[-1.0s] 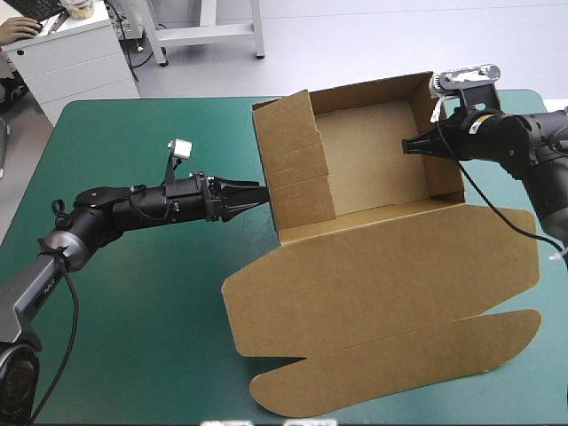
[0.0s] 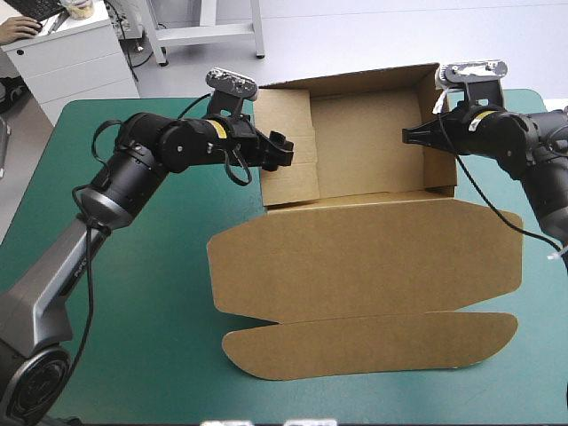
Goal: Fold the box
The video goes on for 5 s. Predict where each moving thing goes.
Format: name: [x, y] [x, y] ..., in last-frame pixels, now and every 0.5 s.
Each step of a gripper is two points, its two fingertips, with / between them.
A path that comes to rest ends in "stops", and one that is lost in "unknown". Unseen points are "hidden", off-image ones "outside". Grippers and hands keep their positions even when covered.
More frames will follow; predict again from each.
brown cardboard box: [362, 231] [360, 228] [353, 259] [344, 291] [339, 302] stops
left gripper: [286, 145]/[251, 145] [273, 147]/[264, 147] [266, 172]/[261, 172] [261, 199]/[256, 199] [261, 211]/[256, 211] [267, 214]/[246, 212] [273, 203]/[230, 198] [227, 171]/[193, 162] [199, 258]/[173, 239] [177, 367]/[159, 339] [177, 370]/[161, 341]
right gripper: [427, 140]/[431, 140] [428, 141]/[432, 141] [420, 166]/[424, 166] [410, 194]/[414, 194] [400, 210]/[405, 210] [389, 215]/[411, 214] [379, 213]/[423, 210] [395, 198]/[439, 194] [396, 198]/[440, 193] [393, 201]/[436, 195] [392, 216]/[412, 214]

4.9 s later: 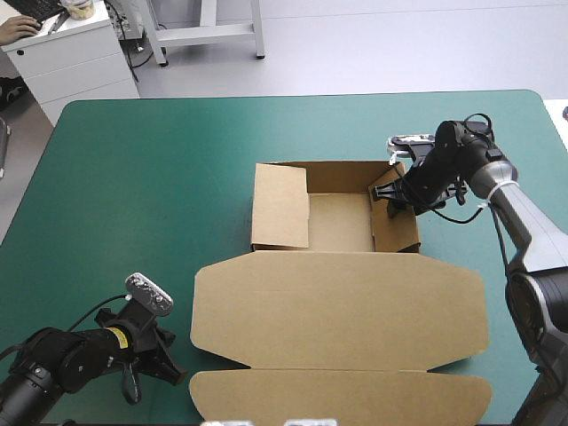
brown cardboard box: [339, 304] [352, 303] [389, 253] [460, 241] [488, 243] [491, 245] stops
left gripper: [177, 370]/[161, 341] [178, 370]/[162, 340] [178, 368]/[162, 338] [178, 368]/[162, 338] [178, 368]/[162, 338] [178, 368]/[162, 338] [178, 368]/[162, 338] [179, 369]/[164, 338] [181, 373]/[167, 341] [183, 377]/[171, 344] [185, 382]/[175, 347]
right gripper: [390, 217]/[414, 214] [400, 210]/[405, 210] [441, 157]/[445, 157] [509, 156]/[513, 156] outside [563, 167]/[566, 174] [558, 168]/[566, 177] [561, 153]/[566, 162] [521, 233]/[531, 226] [482, 312]/[496, 290] [446, 387]/[462, 350]

